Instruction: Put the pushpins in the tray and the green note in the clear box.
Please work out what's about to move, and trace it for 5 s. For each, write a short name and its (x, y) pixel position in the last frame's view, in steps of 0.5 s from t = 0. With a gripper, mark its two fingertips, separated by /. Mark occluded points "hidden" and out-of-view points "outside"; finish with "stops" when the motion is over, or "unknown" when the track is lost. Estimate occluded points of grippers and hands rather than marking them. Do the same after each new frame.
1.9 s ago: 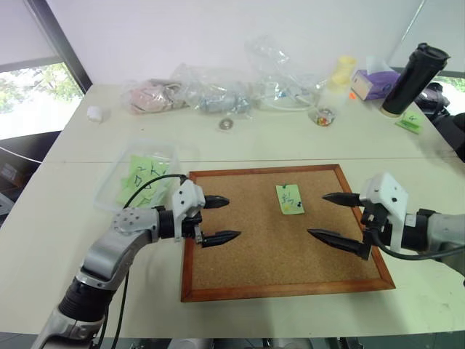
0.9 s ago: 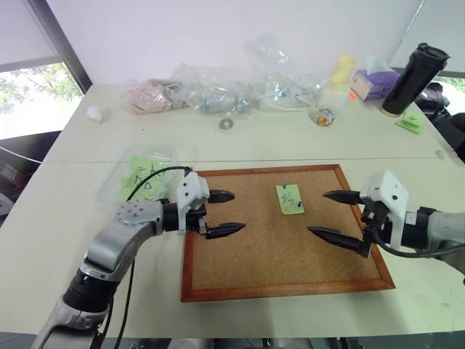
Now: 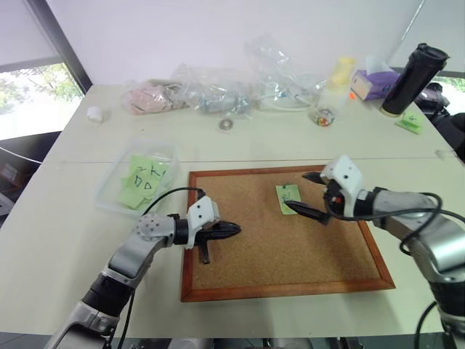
green note with handwriting: (289, 199) (290, 199) (290, 199) (293, 197) (296, 200) (299, 203) stops
green pushpin: (284, 187) (284, 187) (284, 186) (309, 188) (363, 206) (417, 224) (436, 232) hidden hidden hidden (442, 242)
black pushpin: (299, 204) hidden hidden hidden hidden (309, 209) stops
yellow pushpin: (285, 208) (285, 208) (285, 207) (288, 207) (291, 209) stops
left gripper: (240, 228)/(241, 230) (240, 228)/(242, 230) (240, 228)/(242, 230) (241, 227)/(243, 230) (245, 230)/(246, 233) (248, 233)/(250, 236) stops
right gripper: (302, 175)/(284, 202) (295, 174)/(276, 196) (288, 181)/(280, 189) (309, 185)/(307, 188) (363, 204)/(361, 206) (417, 222)/(414, 224) (433, 223)/(422, 225) (426, 207)/(395, 209) (372, 202)/(345, 211) (317, 196)/(295, 214) (308, 203)/(302, 209)

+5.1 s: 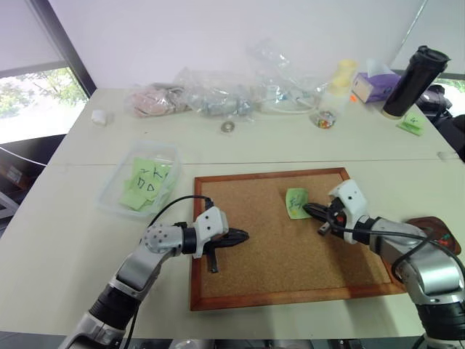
green note with handwriting: (298, 204) (299, 204) (299, 204) (299, 205) (299, 205) (299, 205) (298, 204) (306, 199) (327, 187) (326, 192) (303, 205)
black pushpin: (306, 208) (331, 183) (440, 213) (438, 226) hidden hidden hidden (434, 236) hidden hidden hidden
yellow pushpin: (293, 212) (293, 212) (293, 212) (293, 213) (293, 213) (294, 213) (293, 213) (299, 207) (316, 194) (314, 201) (294, 218)
left gripper: (248, 234)/(249, 237) (247, 235)/(248, 238) (248, 235)/(249, 238) (247, 235)/(249, 238) (248, 235)/(249, 238) (248, 235)/(250, 238) (248, 235)/(249, 238) (247, 235)/(248, 238) (247, 235)/(248, 238) (248, 233)/(250, 236) (257, 192)/(269, 217)
right gripper: (306, 205)/(303, 208) (331, 182)/(328, 183) (439, 211)/(437, 214) (441, 227)/(430, 226) (430, 217)/(405, 216) (381, 189)/(356, 198) (311, 201)/(292, 221) (306, 196)/(291, 213) (319, 189)/(312, 197) (313, 198)/(311, 201) (293, 216)/(292, 219)

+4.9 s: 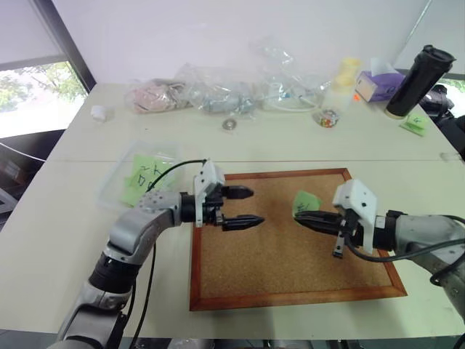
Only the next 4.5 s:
green note with handwriting: (306, 205) (291, 207) (285, 213) (279, 218) (272, 224) (271, 227) (270, 230) (268, 231) (256, 227) (190, 161)
yellow pushpin: (296, 217) (283, 221) (285, 216) (286, 210) (318, 206) (382, 219) (429, 228) (392, 223) hidden hidden
left gripper: (254, 193)/(264, 219) (272, 188)/(288, 212) (274, 195)/(284, 209) (276, 201)/(280, 207) (272, 207)/(275, 210) (272, 209)/(275, 212) (272, 212)/(274, 214) (270, 213)/(272, 216) (257, 208)/(260, 211) (185, 142)/(187, 145)
right gripper: (296, 214)/(294, 218) (282, 220)/(281, 223) (284, 214)/(283, 217) (286, 207)/(284, 212) (318, 204)/(317, 208) (382, 216)/(381, 219) (432, 225)/(426, 226) (450, 223)/(422, 214) (392, 197)/(367, 201) (296, 185)/(284, 214)

